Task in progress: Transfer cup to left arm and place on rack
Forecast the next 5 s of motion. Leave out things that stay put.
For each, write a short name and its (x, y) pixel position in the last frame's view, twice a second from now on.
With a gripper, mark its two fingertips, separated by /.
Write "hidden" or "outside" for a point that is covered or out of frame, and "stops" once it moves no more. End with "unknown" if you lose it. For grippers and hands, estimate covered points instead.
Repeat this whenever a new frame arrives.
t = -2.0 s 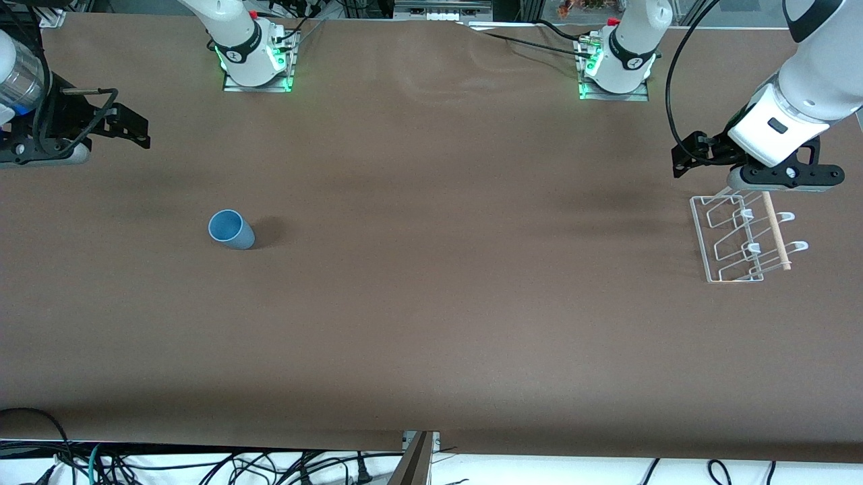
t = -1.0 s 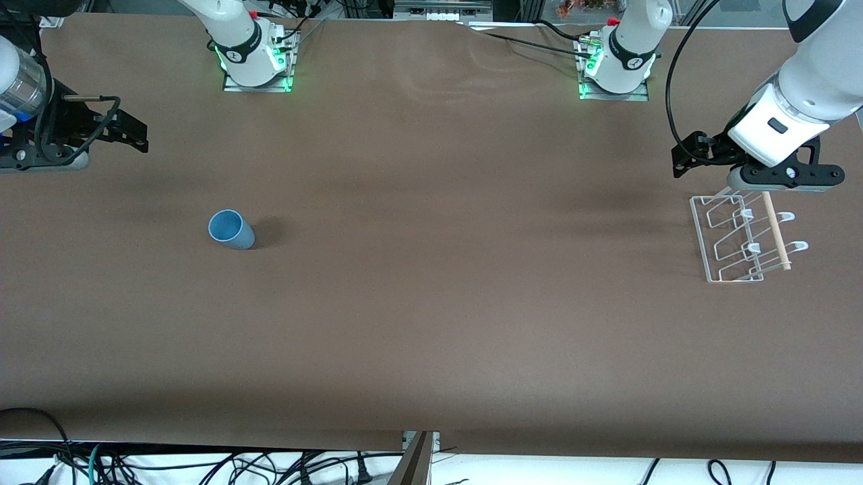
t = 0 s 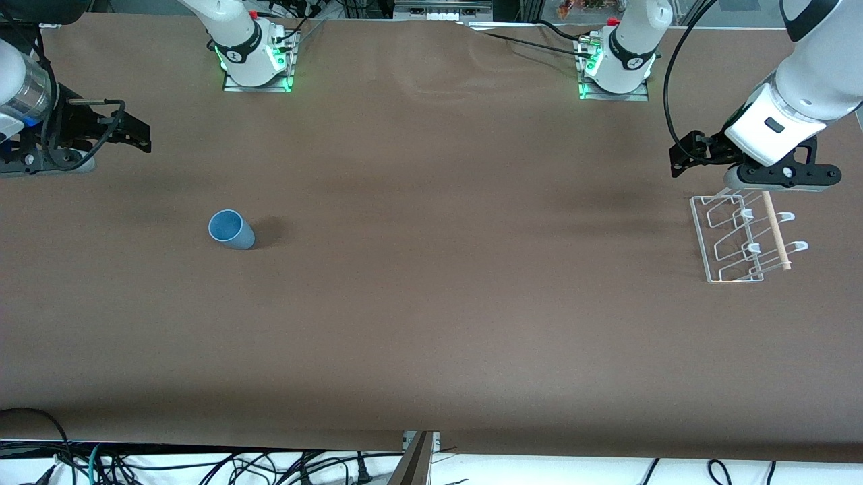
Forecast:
blue cup: (232, 229) (232, 229) (232, 229) (232, 229) (232, 229) (230, 227) (232, 225) (306, 233) (396, 228) (464, 216) (493, 210)
robot's left gripper: (675, 172)/(726, 173) (674, 171)/(726, 173) (672, 170)/(724, 172) (672, 170)/(724, 172) (672, 170)/(724, 172) (672, 170)/(724, 172) (672, 170)/(724, 172) (645, 176)/(695, 183) (596, 171)/(637, 190) (562, 171)/(586, 207) (535, 191)/(545, 235)
robot's right gripper: (94, 150)/(147, 148) (108, 161)/(159, 157) (141, 194)/(184, 187) (170, 226)/(208, 219) (187, 233)/(221, 226) (212, 231)/(219, 230) (218, 228)/(220, 228) (292, 230)/(294, 230) (387, 221)/(389, 222) (449, 207)/(451, 208) (501, 194)/(503, 196)

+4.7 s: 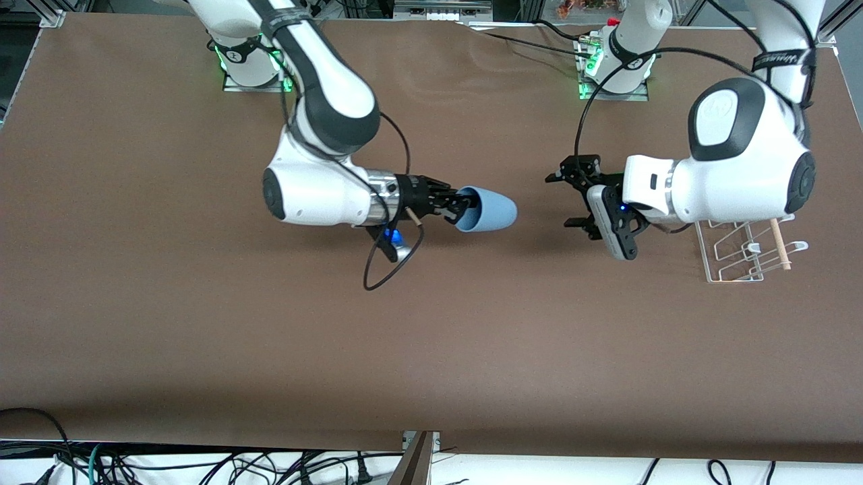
blue cup: (485, 210) (497, 210) (509, 210) (517, 210) (535, 210) (561, 210) hidden hidden (751, 191) (754, 174) (761, 169)
robot's left gripper: (550, 180)/(567, 220) (528, 188)/(534, 234) (520, 189)/(519, 232) (518, 196)/(517, 231) (526, 194)/(524, 229) (592, 196)/(589, 230) (668, 197)/(666, 229) (732, 201)/(738, 234) (745, 168)/(764, 196) (742, 155)/(765, 179) (760, 156)/(781, 180)
robot's right gripper: (473, 200)/(475, 201) (506, 197)/(507, 198) (506, 201)/(507, 203) (506, 202)/(507, 203) (483, 210)/(495, 223) (362, 235)/(386, 263) (237, 241)/(262, 263) (171, 223)/(205, 240) (156, 192)/(200, 201) (118, 170)/(166, 172) (101, 162)/(150, 164)

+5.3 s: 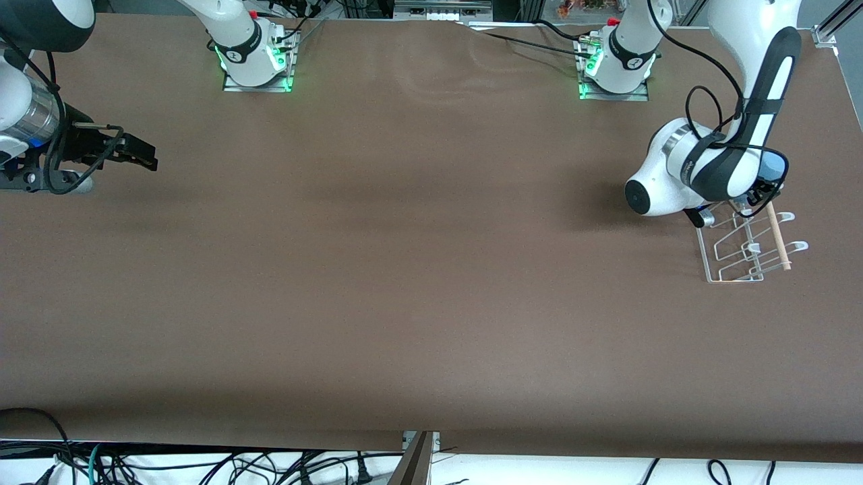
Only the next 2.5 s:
blue cup: (765, 168) (748, 180) (724, 195) (723, 197) hidden hidden
robot's left gripper: (759, 155)/(780, 179) (752, 154)/(775, 180) (745, 159)/(772, 188) (716, 173)/(755, 196) (664, 185)/(709, 207) (666, 203)/(717, 214)

